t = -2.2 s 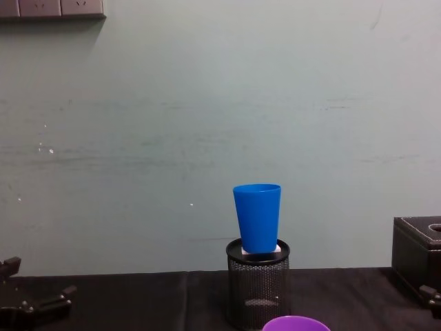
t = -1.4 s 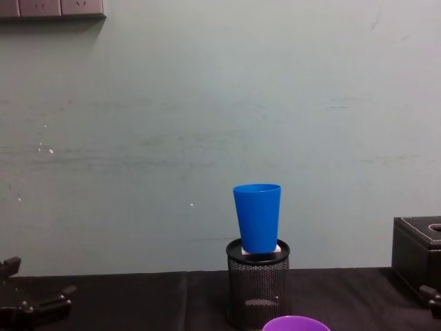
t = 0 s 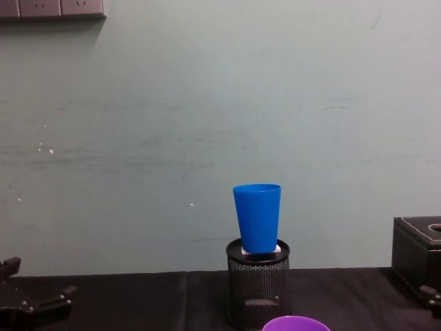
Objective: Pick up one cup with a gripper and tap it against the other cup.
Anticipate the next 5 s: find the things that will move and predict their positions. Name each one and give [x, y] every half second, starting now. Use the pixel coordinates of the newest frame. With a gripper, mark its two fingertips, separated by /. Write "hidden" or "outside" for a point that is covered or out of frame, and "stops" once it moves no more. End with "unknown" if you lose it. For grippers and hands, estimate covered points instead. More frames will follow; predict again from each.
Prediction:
purple cup: [296, 330] [296, 330] [296, 330] [296, 330] [296, 330] [296, 330] [296, 330] [296, 330] [297, 328] [299, 317] [298, 269]
robot's right gripper: [425, 295]/outside [428, 270]/outside [419, 310]/outside outside outside outside/[325, 329] outside/[303, 321] outside/[303, 325] outside/[301, 326] outside/[295, 301] [267, 250]/[293, 224]

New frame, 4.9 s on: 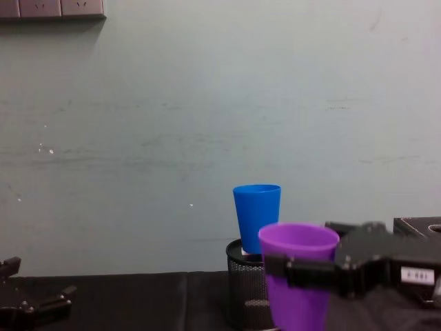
purple cup: [298, 276] [296, 242] [296, 240] [297, 240] [297, 240] [297, 240] [297, 240] [297, 240] [297, 240] [284, 234] [274, 224]
robot's right gripper: [267, 262]/[293, 235] [264, 225]/[291, 203] [265, 223]/[291, 202] [265, 223]/[291, 202] [265, 224]/[291, 203] [265, 224]/[291, 203] [265, 224]/[291, 203] [265, 224]/[291, 203] [265, 224]/[291, 203] [249, 225]/[276, 207] [244, 206]/[272, 194]

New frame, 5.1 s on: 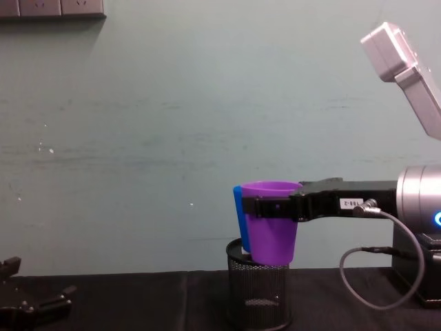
purple cup: [271, 222] [266, 212] [263, 210] [261, 209] [262, 205] [262, 201] [261, 197] stops
robot's right gripper: [245, 204]/[273, 192] [239, 196]/[267, 185] [237, 194]/[266, 184] [235, 193]/[264, 183] [237, 188]/[266, 179] [239, 183]/[268, 175] stops

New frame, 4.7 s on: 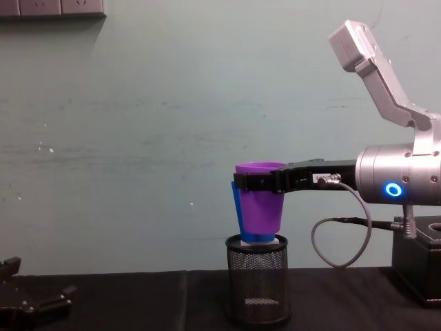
purple cup: [261, 197] [261, 197] [261, 197] [261, 197] [261, 197] [261, 197] [261, 197] [261, 197] [261, 201] [271, 229] [286, 271]
robot's right gripper: [237, 181]/[265, 173] [237, 181]/[265, 173] [237, 181]/[265, 173] [237, 181]/[265, 173] [237, 181]/[265, 173] [237, 181]/[265, 173] [237, 181]/[265, 173] [237, 181]/[265, 173] [236, 182]/[264, 173] [244, 214]/[273, 201] [256, 289]/[286, 265]

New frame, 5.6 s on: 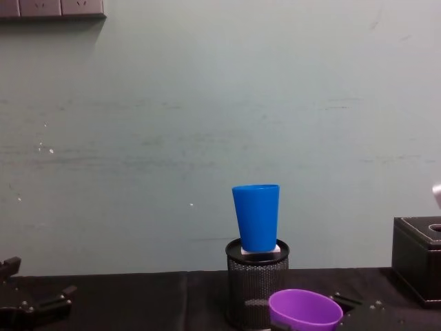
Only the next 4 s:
robot's right gripper: outside/[304, 304] outside/[304, 315] outside/[303, 316] outside/[309, 313] [277, 283]/[321, 254] [358, 258]/[415, 248] [369, 279]/[429, 269] stops

